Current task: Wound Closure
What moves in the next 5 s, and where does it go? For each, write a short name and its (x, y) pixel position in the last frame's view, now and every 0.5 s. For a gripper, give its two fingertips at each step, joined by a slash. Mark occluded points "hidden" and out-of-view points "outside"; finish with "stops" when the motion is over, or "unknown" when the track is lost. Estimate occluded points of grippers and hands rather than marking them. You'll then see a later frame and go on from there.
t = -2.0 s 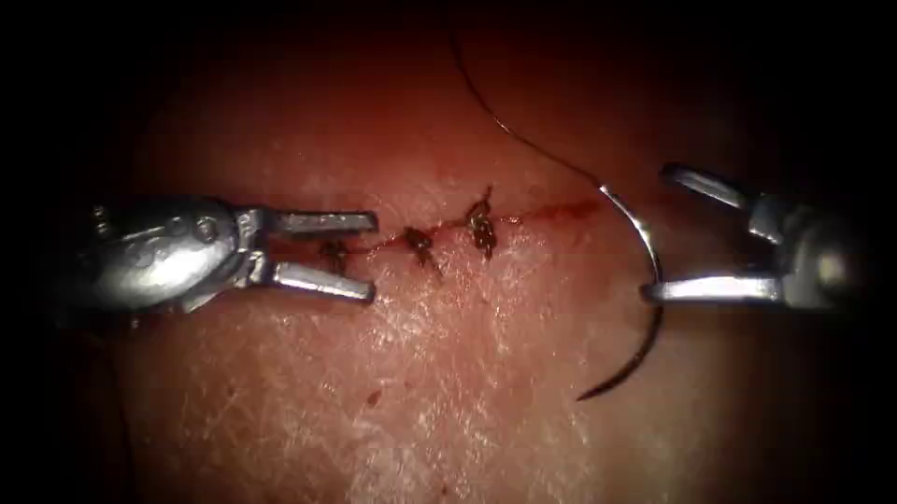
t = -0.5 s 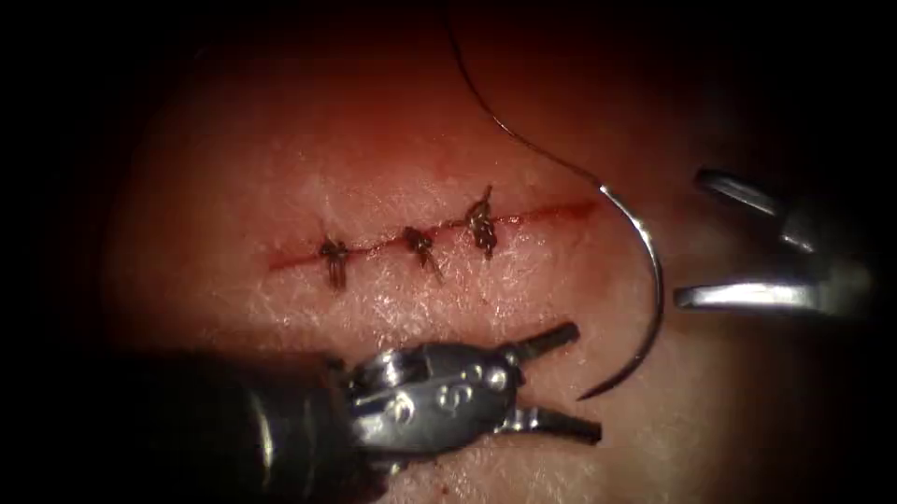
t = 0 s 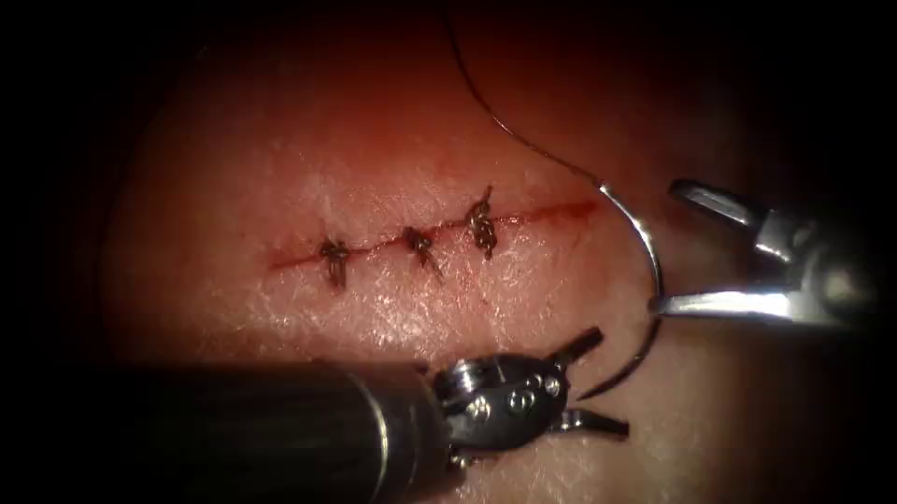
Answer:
curved suture needle with thread: (639, 297) (649, 302) (619, 253) (589, 215) (597, 220) (611, 229) (631, 228) (619, 218) (560, 208) (523, 218) (477, 220)
left gripper: (600, 335)/(628, 430) (607, 370)/(612, 392) (565, 325)/(572, 351) (525, 285)/(531, 317) (527, 290)/(532, 320) (537, 300)/(543, 331) (538, 248)/(565, 390) (469, 176)/(515, 324) (490, 170)/(532, 285) (528, 218)/(541, 260) (506, 227)/(509, 249)
right gripper: (671, 186)/(650, 305) (669, 189)/(646, 307) (692, 158)/(641, 249) (680, 171)/(627, 246) (659, 136)/(600, 203) (628, 118)/(567, 182) (615, 106)/(585, 133) (578, 83)/(568, 110) (497, 64)/(492, 99) (449, 74)/(446, 118) (438, 50)/(424, 152)

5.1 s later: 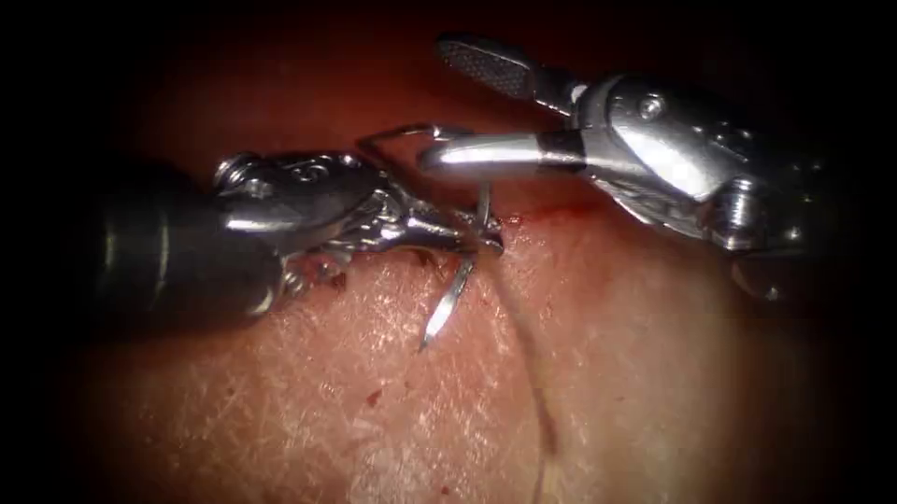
curved suture needle with thread: (467, 220) (423, 204) (430, 217) (433, 224) (434, 231) (517, 210) (654, 175) (636, 157) (576, 140) (537, 136) (536, 151)
left gripper: (499, 227)/(502, 248) (469, 214)/(471, 234) (485, 225)/(485, 244) (491, 230)/(489, 249) (490, 236)/(487, 254) (482, 223)/(498, 278) (517, 238)/(551, 329) (554, 282)/(578, 346) (547, 289)/(568, 347) (548, 294)/(567, 350) (546, 296)/(563, 347)
right gripper: (437, 43)/(421, 160) (453, 35)/(409, 146) (438, 83)/(392, 209) (443, 78)/(394, 200) (428, 98)/(391, 186) (501, 116)/(484, 155) (642, 102)/(634, 139) (611, 92)/(608, 131) (549, 73)/(545, 110) (506, 76)/(502, 110) (503, 98)/(501, 131)

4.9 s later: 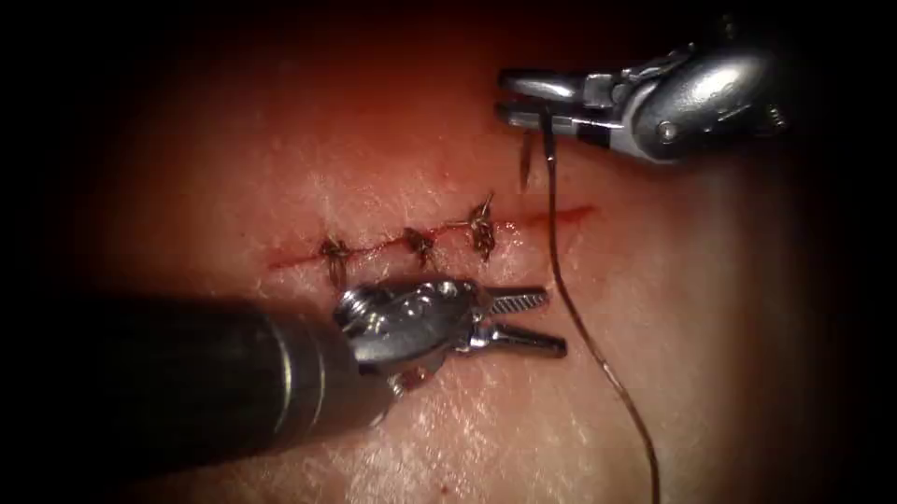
curved suture needle with thread: (533, 136) (551, 213) (558, 249) (551, 263) (549, 248) (579, 234) (589, 251) (595, 240) (598, 234) (600, 233) (589, 234)
left gripper: (547, 297)/(565, 349) (541, 294)/(558, 343) (537, 294)/(551, 335) (535, 298)/(550, 338) stops
right gripper: (499, 78)/(496, 112) (520, 178)/(519, 207) (535, 230)/(533, 259) (528, 271)/(527, 296) (541, 250)/(538, 279) (572, 196)/(544, 279) (571, 200)/(536, 281) (633, 188)/(582, 261) (627, 188)/(573, 256) (622, 195)/(593, 226) (596, 199)/(581, 223)

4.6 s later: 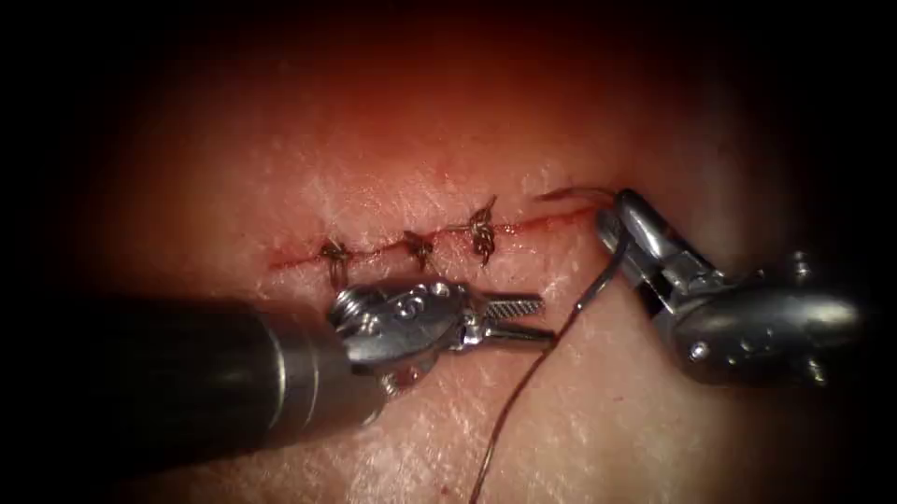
curved suture needle with thread: (600, 232) (586, 234) (572, 235) (593, 228) (638, 196) (675, 182) (641, 232) (601, 245) (575, 263) (569, 273) (568, 282)
left gripper: (542, 305)/(556, 340) (544, 306)/(556, 340) (545, 307)/(556, 340) (545, 308)/(558, 340) (545, 296)/(557, 330) (534, 264)/(552, 313) (509, 217)/(543, 299) (507, 216)/(547, 307) (514, 225)/(551, 314) (534, 251)/(559, 312) (550, 281)/(559, 305)
right gripper: (622, 196)/(600, 218) (590, 200)/(577, 225) (558, 204)/(554, 231) (578, 204)/(575, 230) (635, 165)/(630, 197) (680, 140)/(675, 178) (635, 182)/(638, 220) (589, 190)/(594, 230) (554, 211)/(561, 253) (545, 216)/(551, 260) (537, 221)/(543, 270)

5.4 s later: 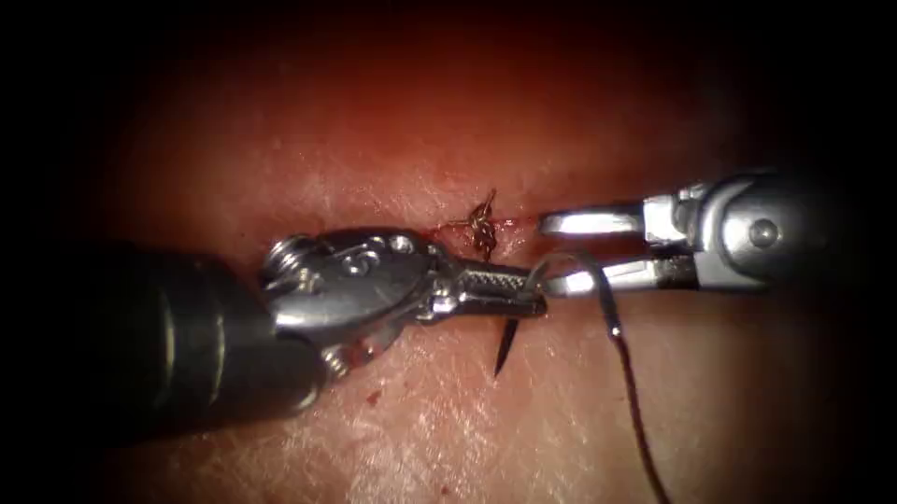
curved suture needle with thread: (556, 288) (544, 285) (546, 281) (547, 280) (647, 231) (682, 164) (595, 138) (580, 144) (570, 164) (556, 186) (563, 207)
left gripper: (540, 280)/(545, 305) (528, 279)/(534, 302) (526, 275)/(535, 298) (527, 274)/(535, 298) (518, 208)/(563, 326) (549, 238)/(589, 332) (552, 261)/(580, 334) (546, 269)/(572, 336) (546, 271)/(569, 332) (546, 273)/(567, 328) (544, 273)/(562, 323)
right gripper: (540, 224)/(544, 287) (528, 185)/(524, 292) (524, 188)/(510, 261) (519, 200)/(506, 251) (619, 159)/(610, 204) (663, 109)/(652, 145) (568, 83)/(560, 119) (551, 94)/(543, 127) (541, 119)/(534, 150) (527, 146)/(522, 174) (540, 176)/(534, 202)

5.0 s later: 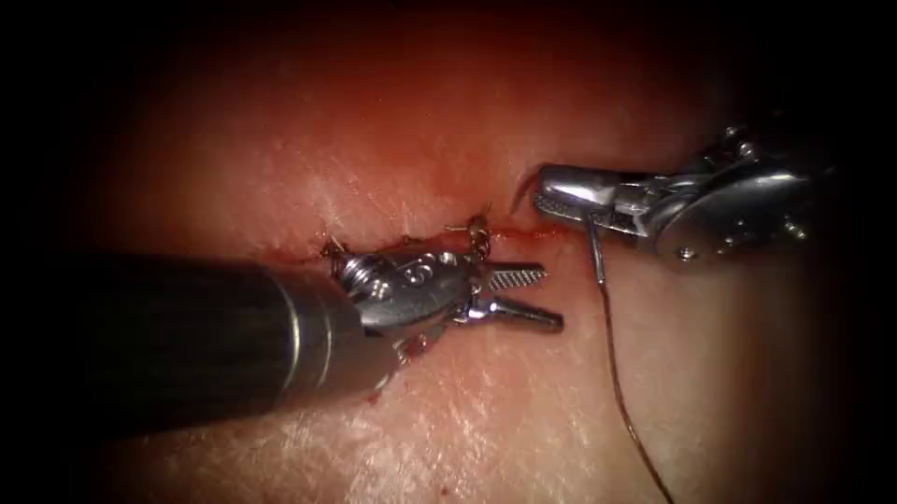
curved suture needle with thread: (563, 207) (553, 230) (543, 249) (539, 254) (542, 253) (544, 253) (558, 237) (556, 231) (549, 239) stops
left gripper: (544, 273)/(562, 323) (543, 275)/(559, 320) (538, 277)/(555, 320) (535, 279)/(554, 321) (535, 280)/(554, 322) (537, 281)/(554, 322) (531, 307)/(544, 342) (530, 315)/(542, 350) stops
right gripper: (540, 176)/(534, 202) (533, 208)/(526, 234) (520, 229)/(514, 256) (513, 230)/(506, 261) (518, 227)/(509, 264) (520, 225)/(509, 267) (538, 203)/(528, 249) (533, 193)/(519, 235) (526, 202)/(513, 245) (514, 199)/(506, 247) (518, 195)/(510, 244)

